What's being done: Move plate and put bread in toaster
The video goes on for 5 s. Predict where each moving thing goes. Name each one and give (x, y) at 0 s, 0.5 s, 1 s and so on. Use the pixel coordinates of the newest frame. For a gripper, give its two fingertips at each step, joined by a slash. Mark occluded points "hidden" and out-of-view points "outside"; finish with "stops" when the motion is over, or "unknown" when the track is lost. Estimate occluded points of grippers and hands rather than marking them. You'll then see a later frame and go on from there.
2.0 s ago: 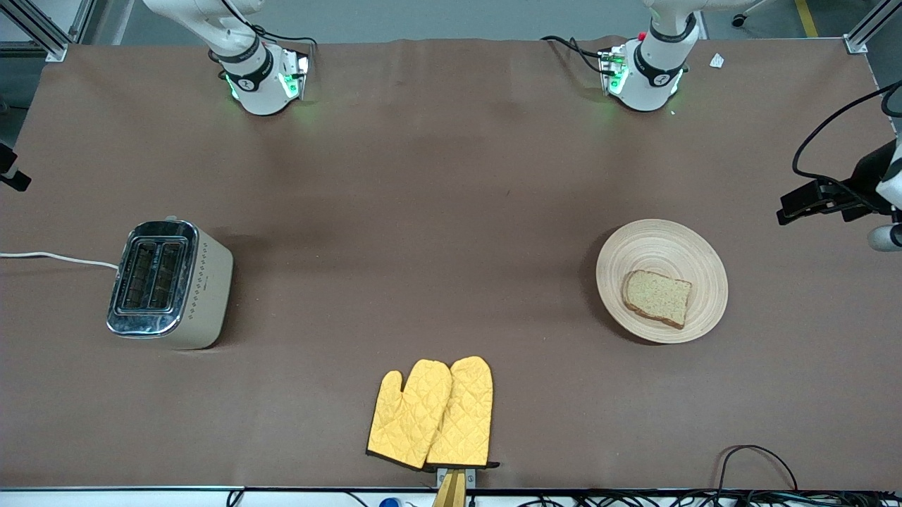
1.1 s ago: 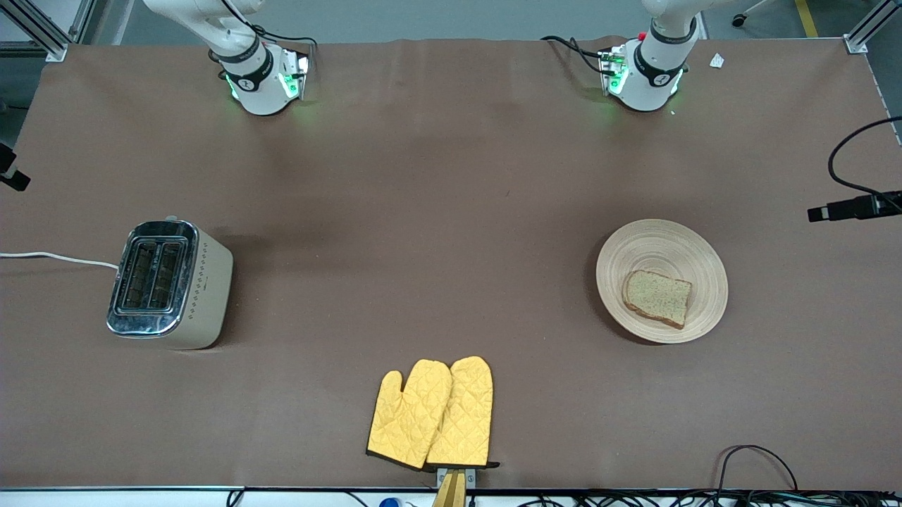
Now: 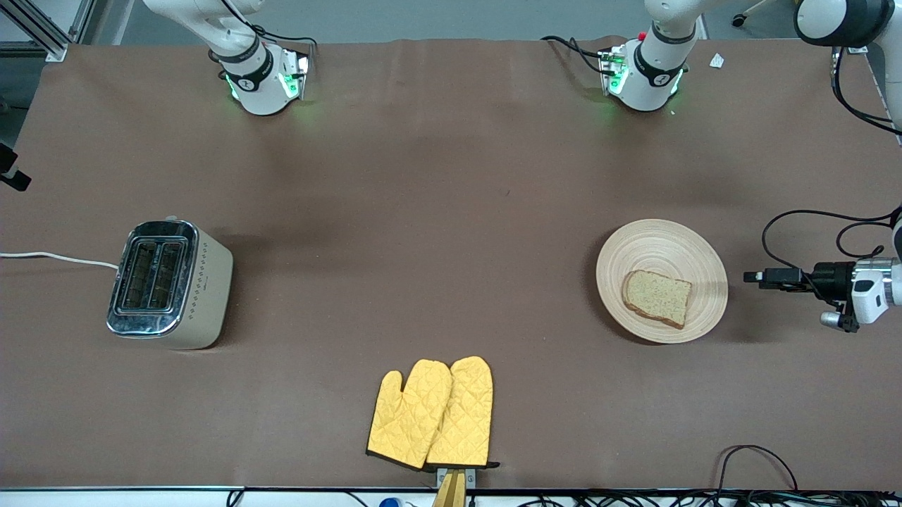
round wooden plate: (661, 280) (661, 280) (661, 280) (654, 283) (620, 288) (544, 296) (468, 305) (418, 298) (389, 288) stops
slice of bread: (657, 299) (657, 299) (656, 299) (649, 301) (616, 306) (540, 315) (464, 323) (416, 316) (388, 305) stops
robot's left gripper: (744, 278)/(758, 285) (713, 283)/(723, 290) (705, 285)/(711, 288) (705, 287)/(706, 288) (674, 291)/(674, 291) (588, 291)/(589, 291) (518, 309)/(519, 310) (463, 296)/(465, 297) (438, 287)/(440, 288) (429, 296)/(436, 298) (441, 300)/(466, 302)
robot's right gripper: outside/(25, 186) outside/(25, 186) outside/(26, 186) outside/(27, 186) outside/(27, 186) outside/(27, 186) outside/(27, 186) outside/(28, 188) outside/(56, 204) (60, 264)/(116, 262) (119, 289)/(171, 286)

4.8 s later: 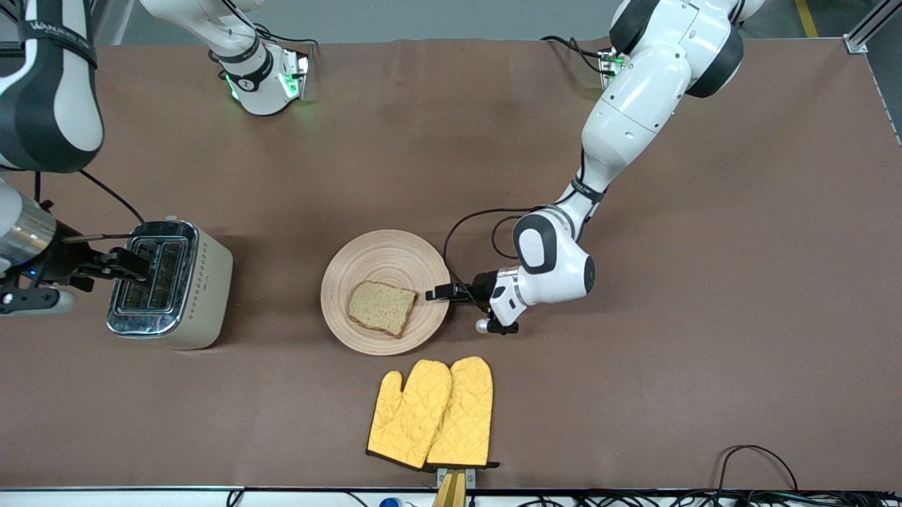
slice of bread: (382, 308) (382, 308) (382, 308) (382, 308) (383, 308) (383, 308) (350, 315) (318, 322) (231, 301) (167, 280) (152, 277)
robot's left gripper: (426, 297)/(444, 299) (471, 302)/(497, 305) (578, 315)/(611, 320) (636, 287)/(678, 288) (692, 252)/(745, 252) (721, 193)/(778, 192) (782, 193)/(839, 190) (809, 191)/(869, 189) (793, 185)/(852, 186) (800, 189)/(858, 188) (797, 198)/(854, 197)
robot's right gripper: (94, 287)/(147, 283) (204, 297)/(249, 298) (292, 312)/(331, 320) (329, 307)/(359, 313) (337, 305)/(359, 310) (356, 302)/(365, 305) (359, 305)/(360, 305) (310, 312)/(311, 312) (191, 294)/(193, 294) (117, 267)/(119, 266) (94, 259)/(96, 259)

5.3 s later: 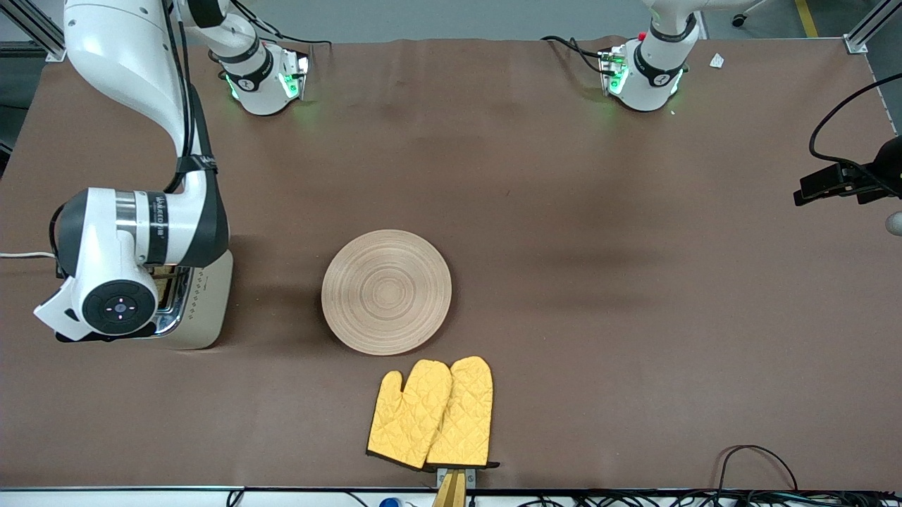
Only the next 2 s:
robot's right gripper: (103, 260)/(105, 260) (144, 278)/(148, 279) (136, 281)/(178, 286) (89, 256)/(142, 260) (59, 231)/(112, 234)

